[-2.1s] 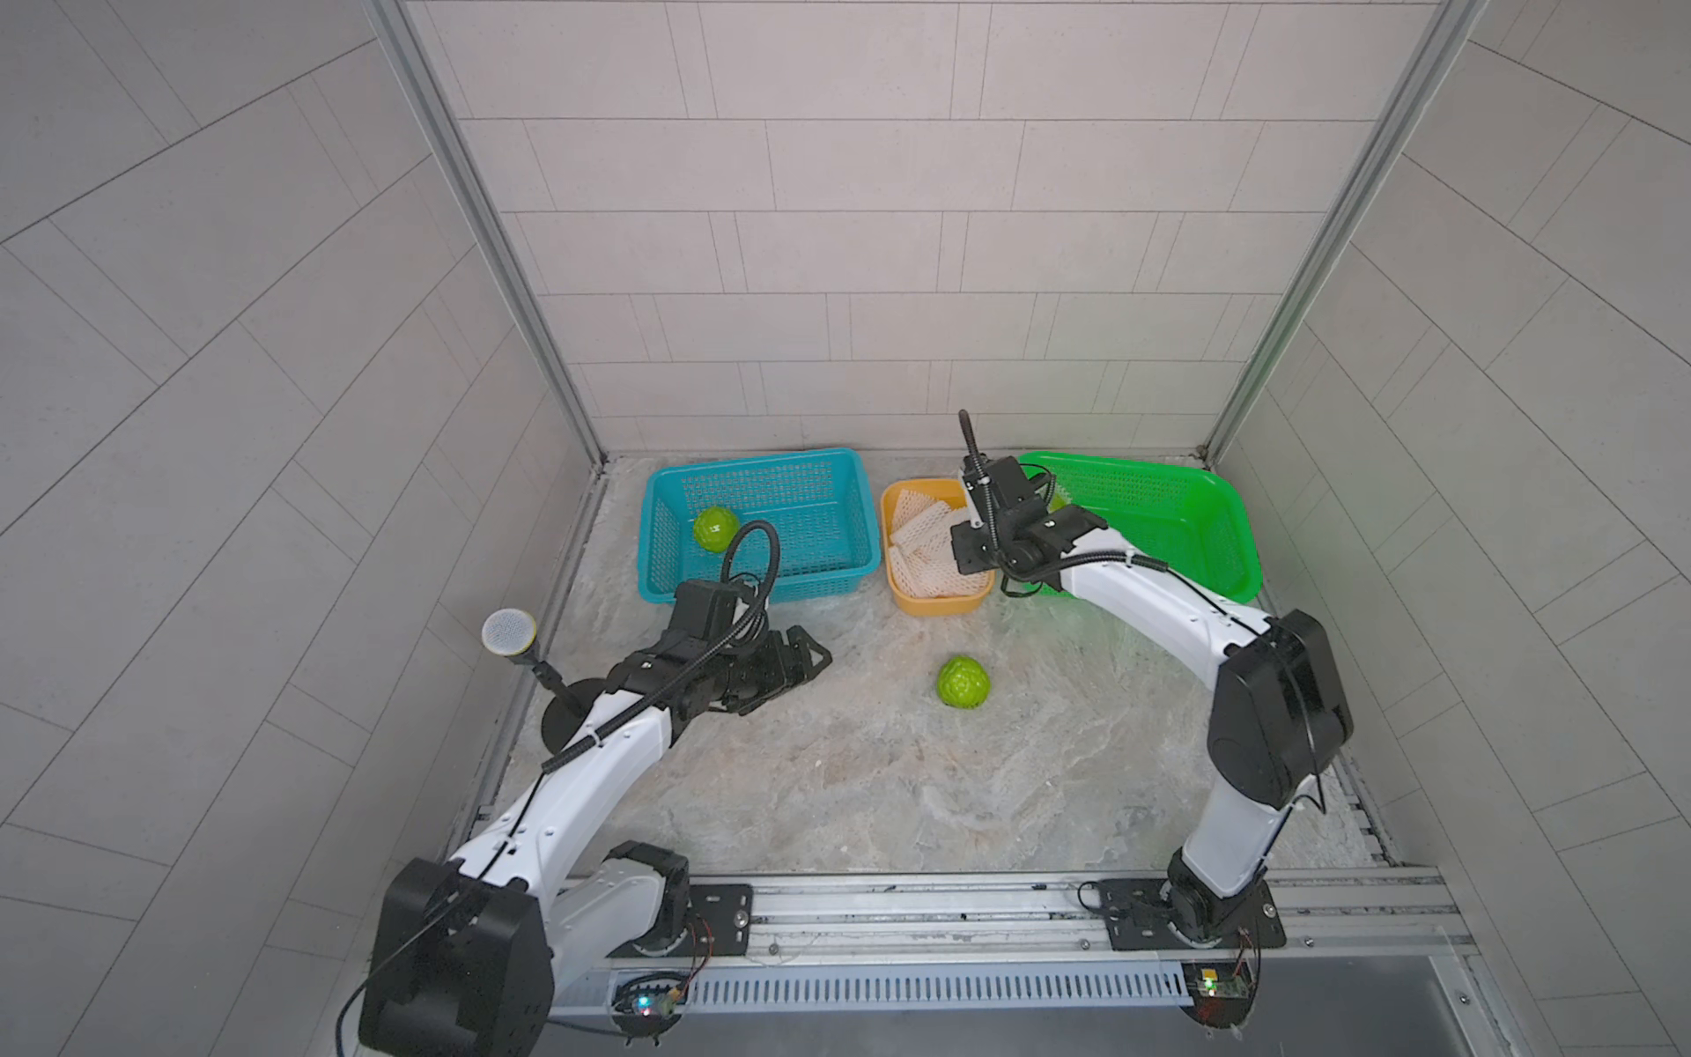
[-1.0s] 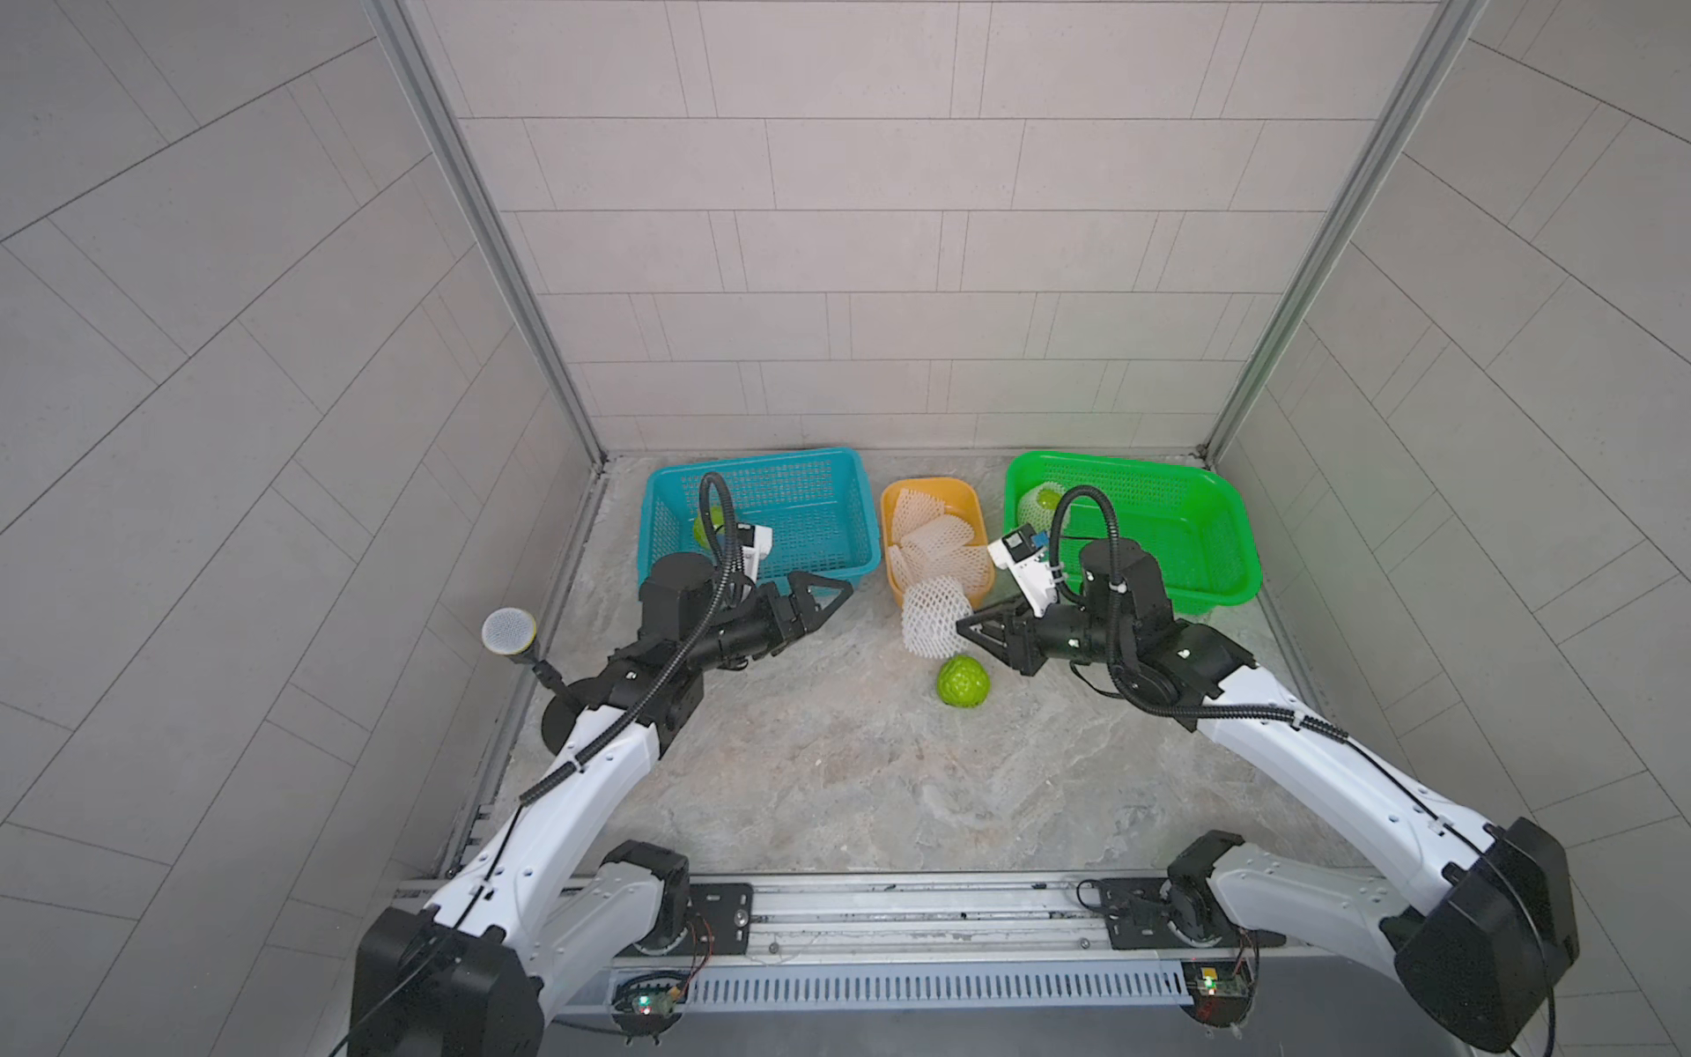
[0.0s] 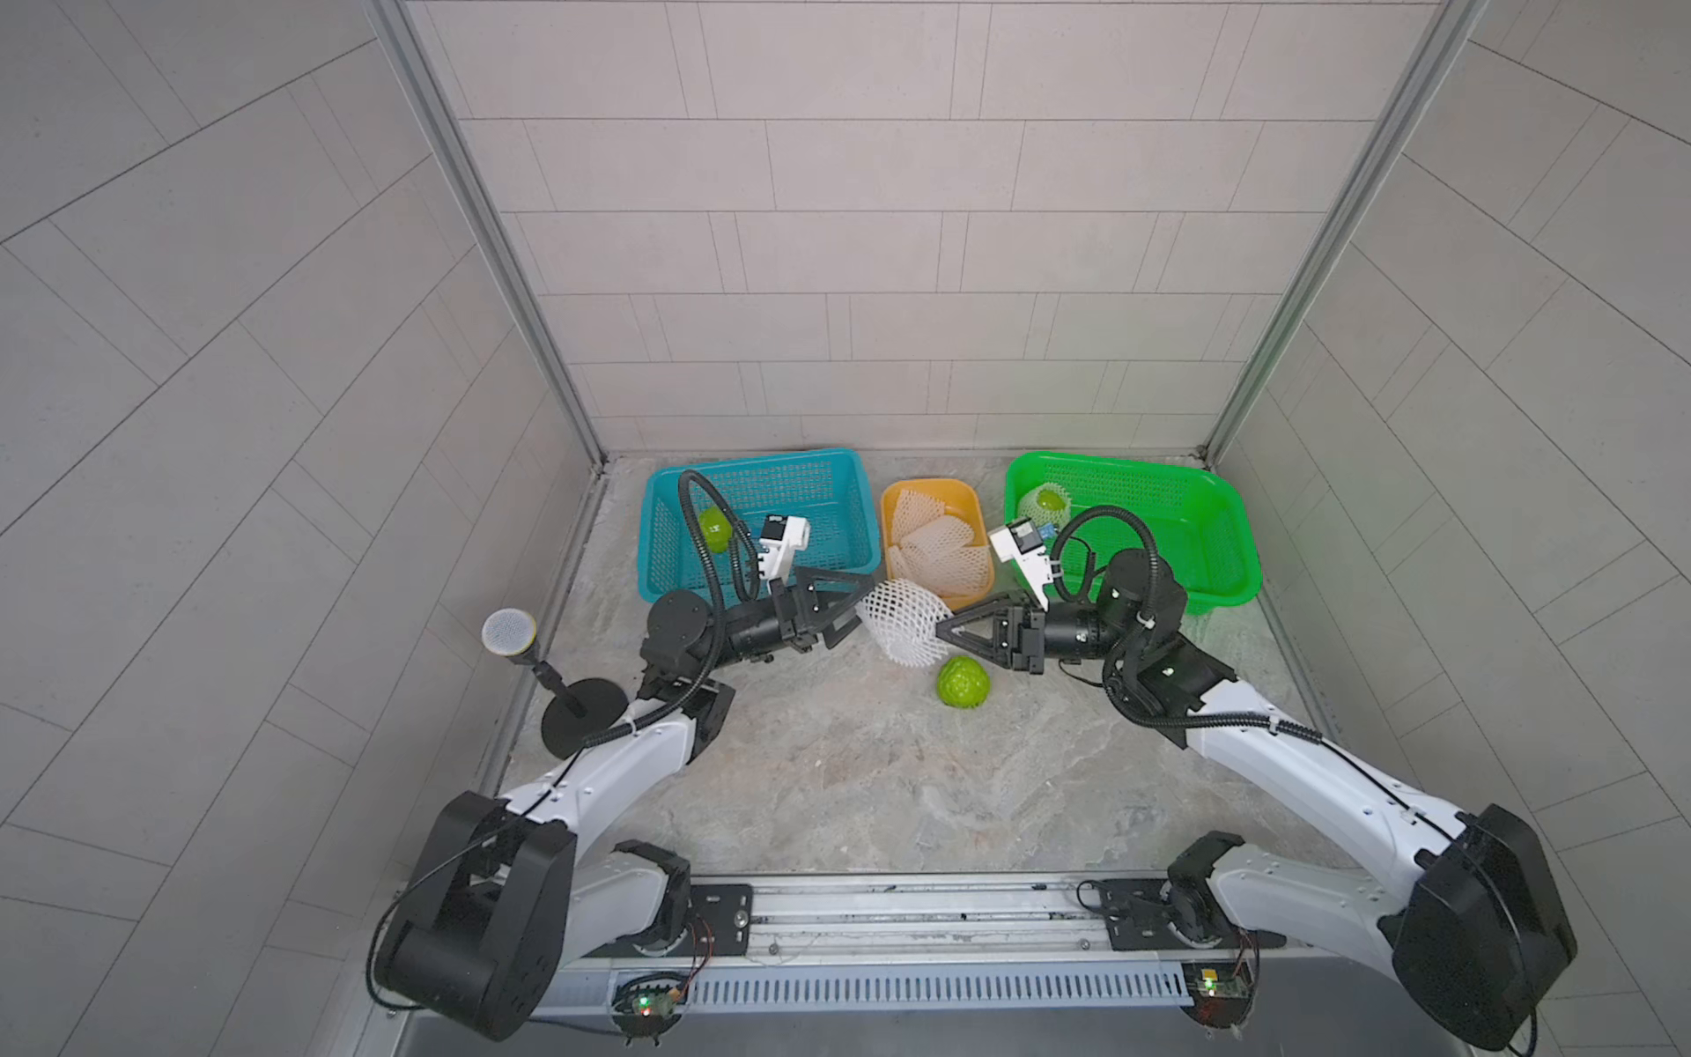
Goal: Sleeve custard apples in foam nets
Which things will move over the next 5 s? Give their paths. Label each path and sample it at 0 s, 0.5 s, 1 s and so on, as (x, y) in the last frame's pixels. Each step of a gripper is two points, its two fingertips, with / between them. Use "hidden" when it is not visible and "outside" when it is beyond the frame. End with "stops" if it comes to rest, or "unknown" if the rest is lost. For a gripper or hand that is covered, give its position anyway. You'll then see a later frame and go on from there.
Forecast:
white foam net: (904, 621) (912, 617) (920, 614) (926, 619) (930, 621) (926, 625) (920, 614) (921, 591) (935, 566) (948, 558) (925, 550)
left gripper: (875, 579)/(861, 618) (879, 587)/(866, 620) (884, 596)/(871, 621) (887, 599)/(876, 621) (892, 608)/(884, 623) (897, 617)/(891, 624) (898, 602)/(893, 607) (900, 577)/(896, 582) (909, 556)/(905, 561) stops
right gripper: (935, 626)/(938, 632) (946, 615)/(950, 627) (957, 605)/(962, 622) (961, 615)/(964, 627) (960, 614)/(962, 623) (955, 615)/(957, 623) (983, 592)/(985, 599) (992, 581)/(989, 589) (977, 588)/(962, 599) (980, 579)/(962, 597) (948, 550)/(941, 568)

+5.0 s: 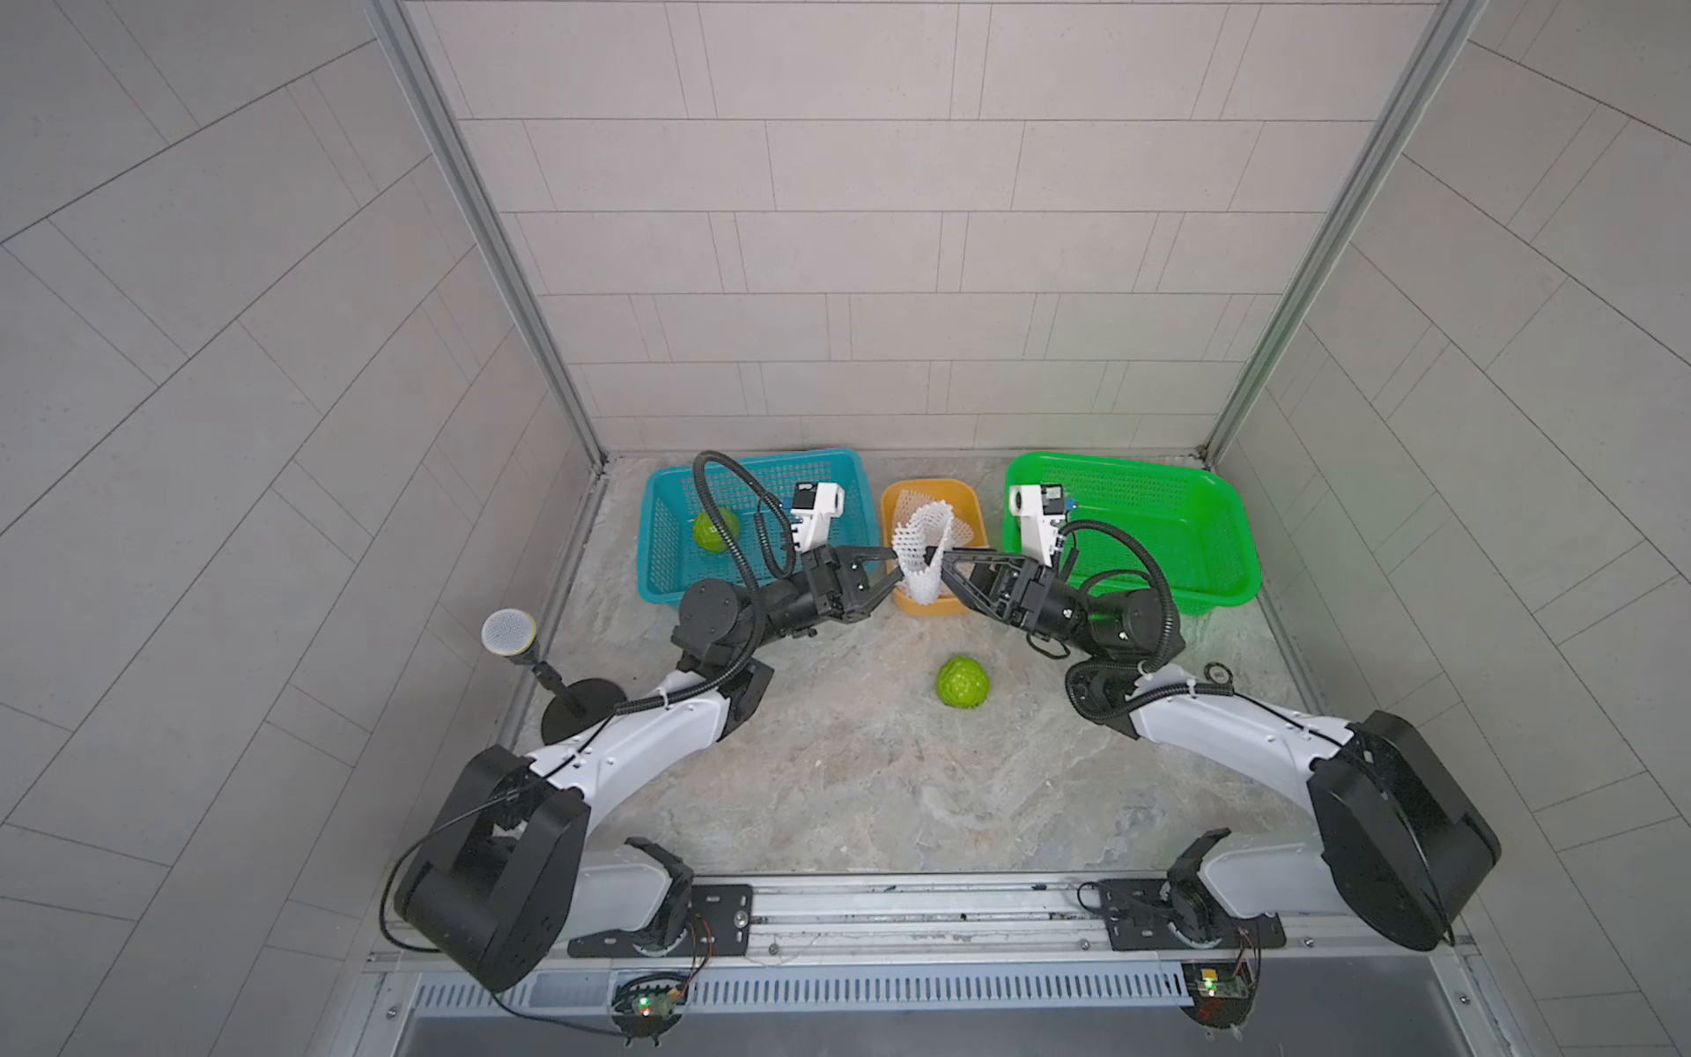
white foam net: (925, 550) (933, 552) (941, 552) (948, 560) (967, 576) (967, 597) (965, 611) (966, 633) (969, 657) stops
left gripper: (917, 552)/(912, 558) (917, 552)/(912, 558) (917, 552)/(914, 558) (919, 560)/(914, 568) (933, 579)/(930, 584) (936, 592)/(934, 597) (938, 604)/(934, 610) (940, 624)/(936, 630) (941, 642)/(938, 647) stops
right gripper: (948, 550)/(941, 568) (962, 558)/(956, 568) (975, 563)/(967, 579) (996, 560)/(988, 573) (1001, 573)/(999, 581) (998, 600)/(997, 606) (993, 615)/(993, 620) (992, 639)/(994, 646) (998, 666)/(998, 671) (996, 671)/(998, 676) (1004, 652)/(1007, 657)

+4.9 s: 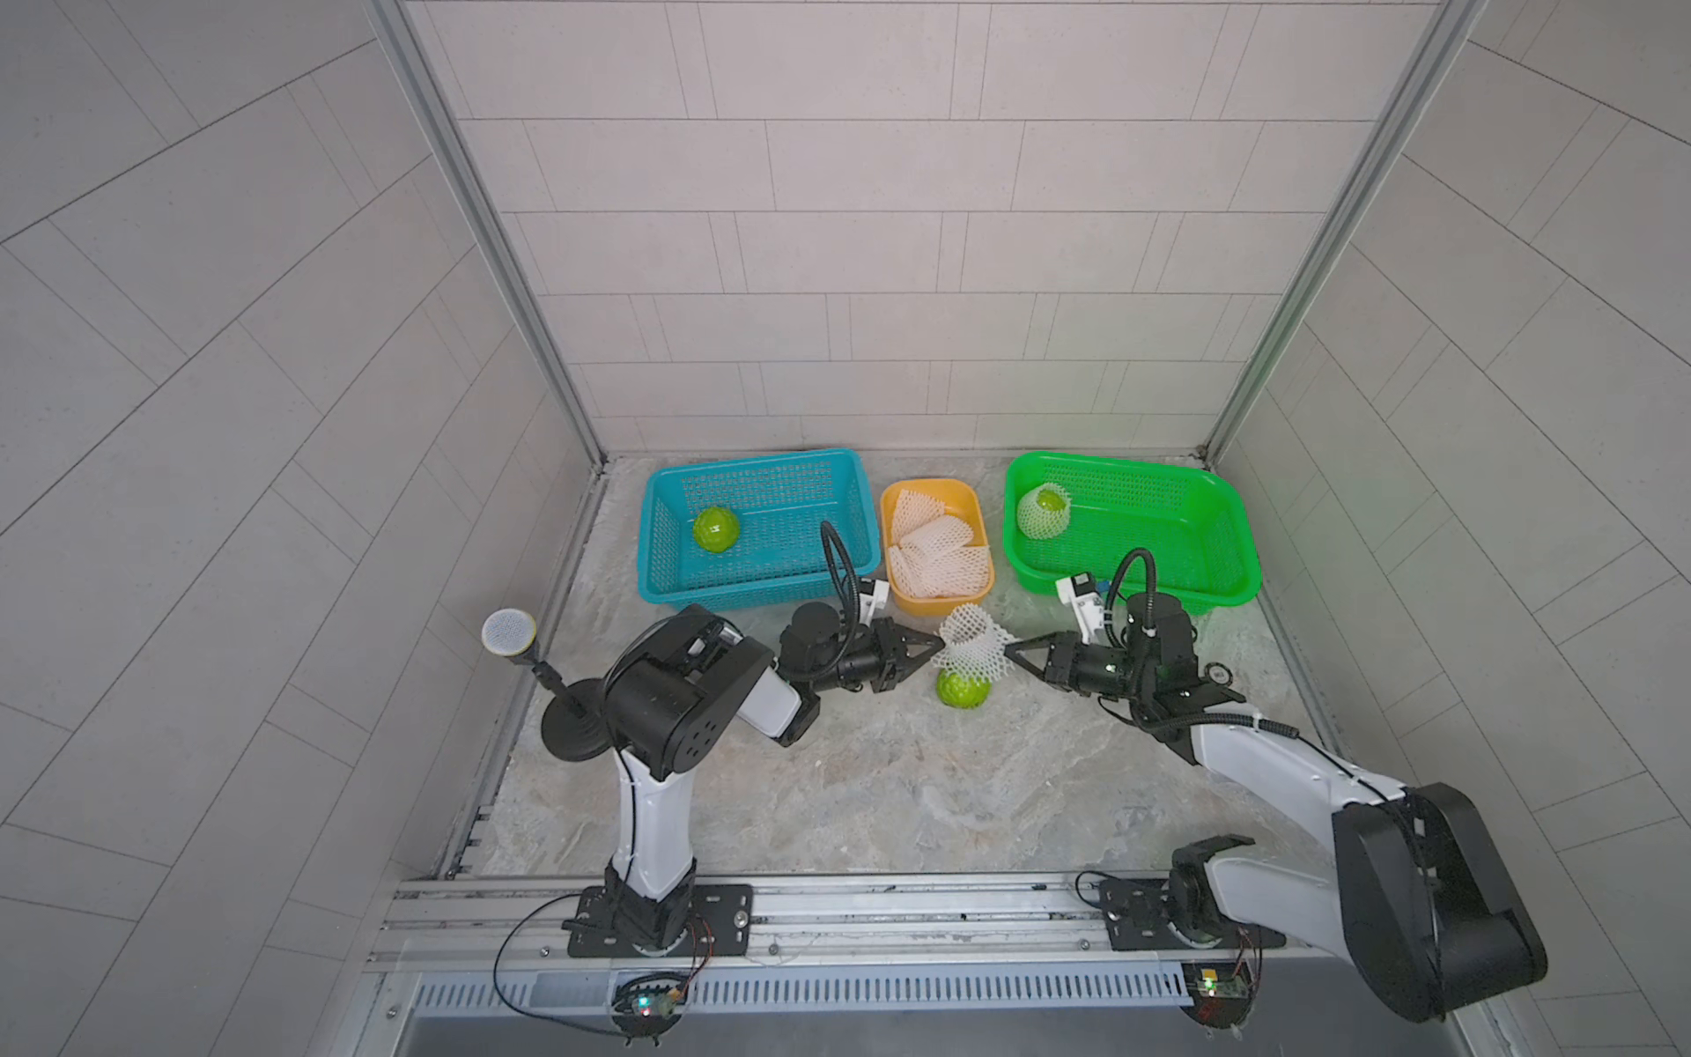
white foam net: (975, 645) (972, 666) (970, 684) (968, 680) (968, 676) (970, 676) (968, 670) stops
left gripper: (946, 639)/(941, 645) (943, 647)/(941, 653) (938, 666)/(933, 671) (938, 669)/(933, 674) (938, 671)/(933, 676) (938, 671)/(933, 676) (938, 666)/(929, 680) (934, 664)/(923, 686) (924, 666)/(913, 691) (914, 662)/(901, 687) (903, 655)/(888, 681)
right gripper: (1004, 647)/(1007, 653) (1004, 671)/(1007, 676) (1001, 690)/(1004, 695) (1006, 682)/(1000, 692) (1010, 676)/(997, 689) (1012, 671)/(1001, 687) (1014, 660)/(1015, 677) (1003, 661)/(1013, 681) (972, 678)/(989, 695) (943, 682)/(970, 692) (926, 676)/(961, 683)

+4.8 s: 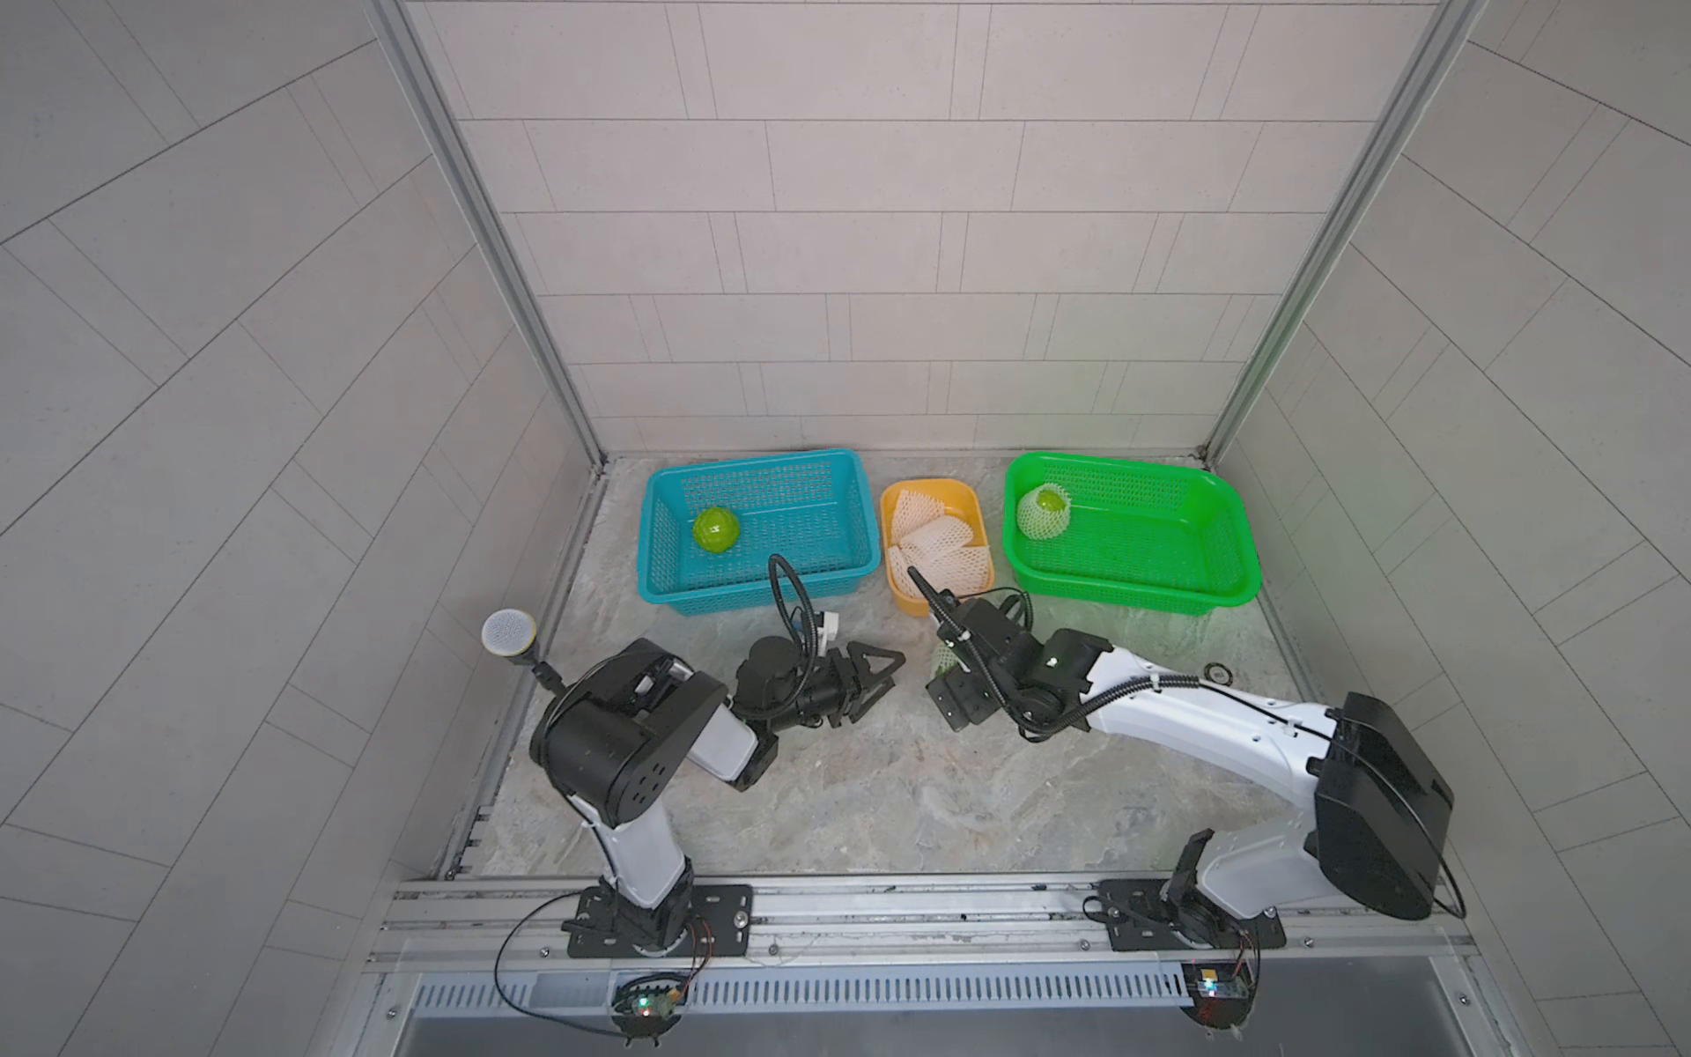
left gripper: (906, 655)/(893, 682) (898, 655)/(880, 679) (893, 658)/(877, 684) (893, 658)/(877, 687) (893, 655)/(877, 687) (893, 655)/(880, 684) (893, 647)/(880, 676) (888, 624)/(877, 642) (883, 600)/(875, 608) (909, 613)/(901, 618) (930, 629)/(925, 637)
right gripper: (930, 679)/(962, 687) (919, 671)/(959, 676) (919, 671)/(959, 676) (927, 663)/(964, 671) (927, 663)/(964, 671) (930, 658)/(970, 666) (946, 669)/(983, 653) (943, 675)/(982, 647) (941, 682)/(980, 642) (930, 698)/(970, 653) (930, 698)/(970, 653)

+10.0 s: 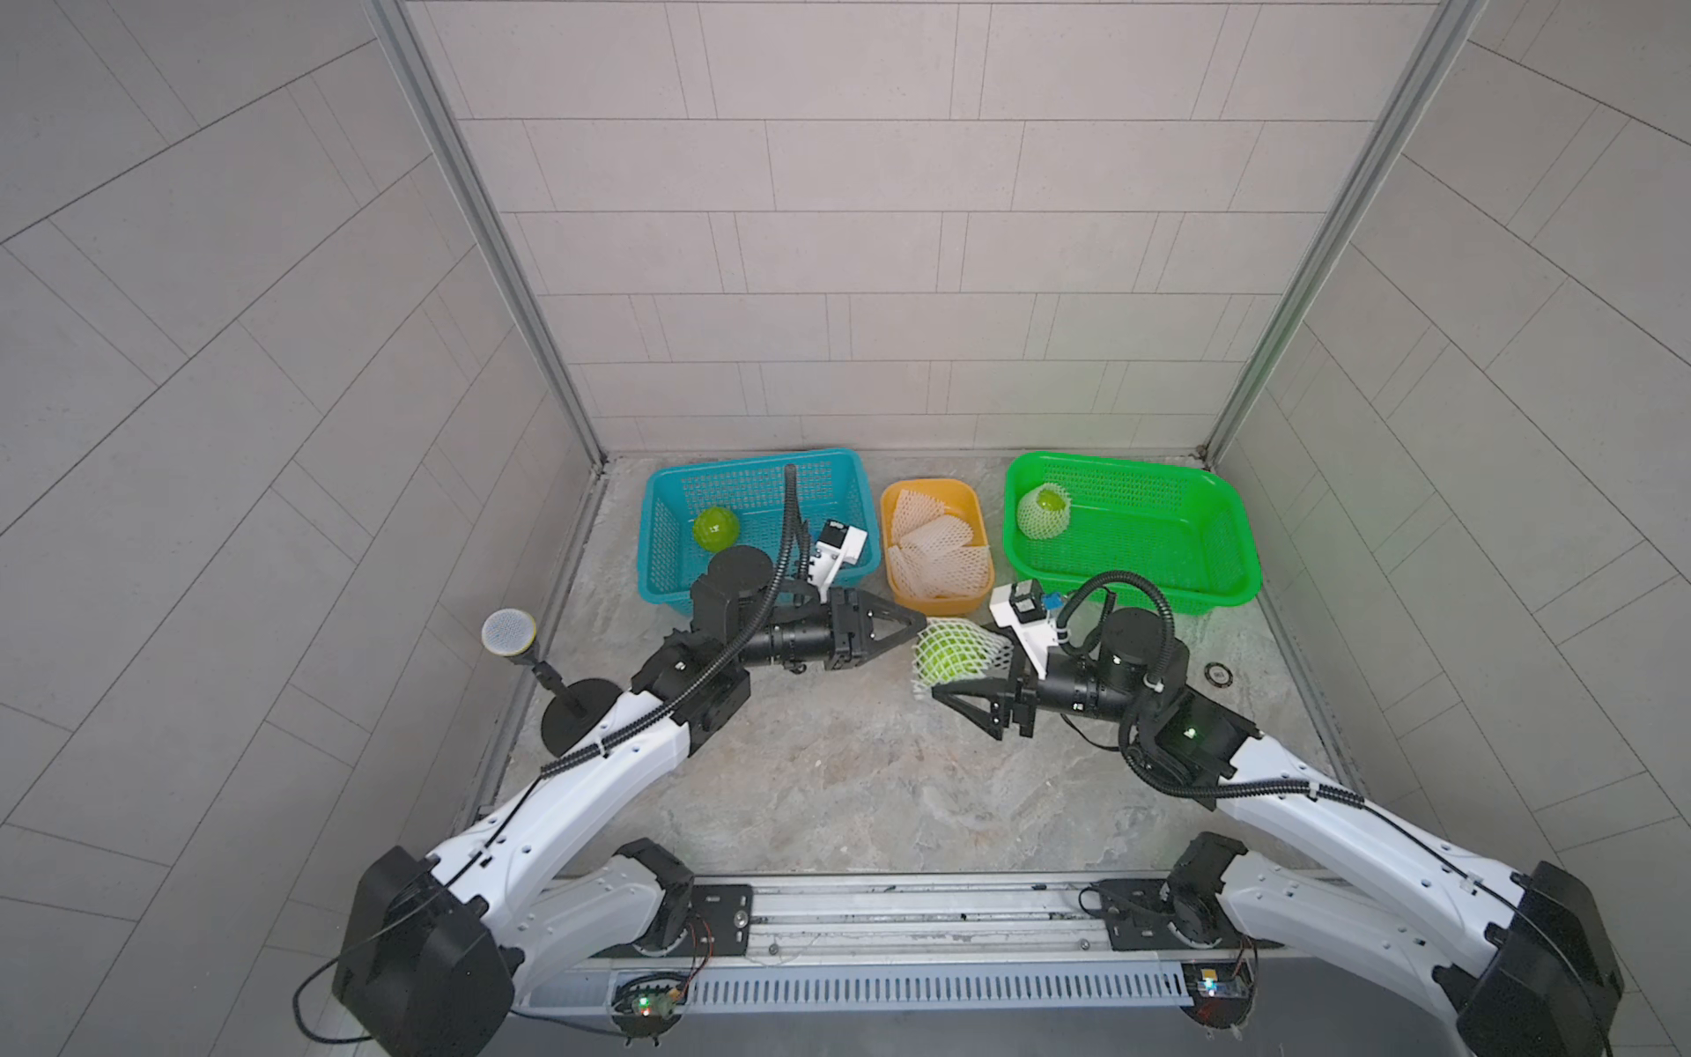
white foam net: (959, 655) (963, 649) (967, 642) (970, 636) (974, 635) (1015, 594) (1064, 543) (1110, 505) stops
green custard apple: (954, 655) (958, 650) (961, 644) (965, 639) (969, 639) (1012, 598) (1065, 546) (1110, 507) stops
left gripper: (927, 618)/(922, 626) (926, 623)/(921, 631) (926, 628)/(920, 636) (921, 628)/(914, 638) (900, 611)/(888, 628) (890, 610)/(874, 632) (882, 612)/(863, 638) stops
right gripper: (933, 690)/(972, 647) (936, 682)/(979, 639) (938, 675)/(985, 630) (941, 668)/(992, 623) (945, 666)/(995, 621) (985, 615)/(1035, 584) (1033, 551)/(1083, 538) (1081, 499)/(1126, 502) (1092, 494)/(1131, 493) stops

